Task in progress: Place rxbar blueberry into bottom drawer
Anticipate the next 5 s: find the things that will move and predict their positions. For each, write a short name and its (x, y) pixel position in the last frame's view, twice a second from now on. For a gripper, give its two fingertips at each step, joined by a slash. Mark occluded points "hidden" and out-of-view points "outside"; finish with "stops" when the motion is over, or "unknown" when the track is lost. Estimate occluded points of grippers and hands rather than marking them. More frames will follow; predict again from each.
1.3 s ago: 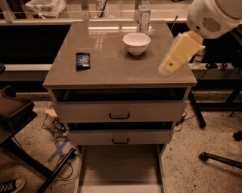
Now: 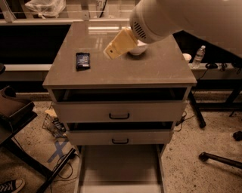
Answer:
robot gripper with yellow fingers: (107, 56)/(124, 30) (101, 58)/(120, 34) (85, 65)/(109, 45) (75, 61)/(106, 46) (65, 58)/(103, 46) (64, 57)/(104, 46) (64, 56)/(103, 48) (70, 58)/(99, 54) (78, 60)/(95, 57) (80, 60)/(94, 57) (80, 60)/(94, 57)

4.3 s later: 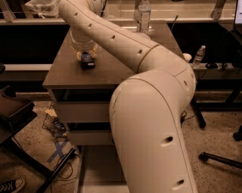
dark blue RXBAR blueberry bar: (87, 60) (87, 60) (91, 55) (96, 48) (108, 46) (122, 48) (141, 63) (162, 87) (170, 95) (166, 112) (167, 135)
robot gripper with yellow fingers: (80, 60)/(94, 57) (80, 60)/(94, 57) (84, 53)/(95, 51) (90, 44)/(96, 41) (102, 40)/(106, 38) (117, 41)/(120, 38) (137, 54)/(138, 50) (159, 78)/(160, 74) (167, 86)/(168, 82) (164, 104)/(165, 100) (166, 128)/(167, 124)

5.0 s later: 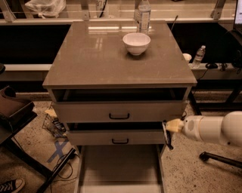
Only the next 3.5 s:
dark blue RXBAR blueberry bar: (167, 135) (163, 150) (163, 152) (157, 158) (149, 165) (141, 170) (138, 174) (137, 176)
robot gripper with yellow fingers: (166, 128)/(167, 124) (161, 143)/(162, 140) (161, 146)/(162, 142) (156, 152)/(156, 149) (149, 160)/(150, 157) (142, 166)/(143, 164) (138, 170)/(139, 167) (137, 169)/(138, 166)

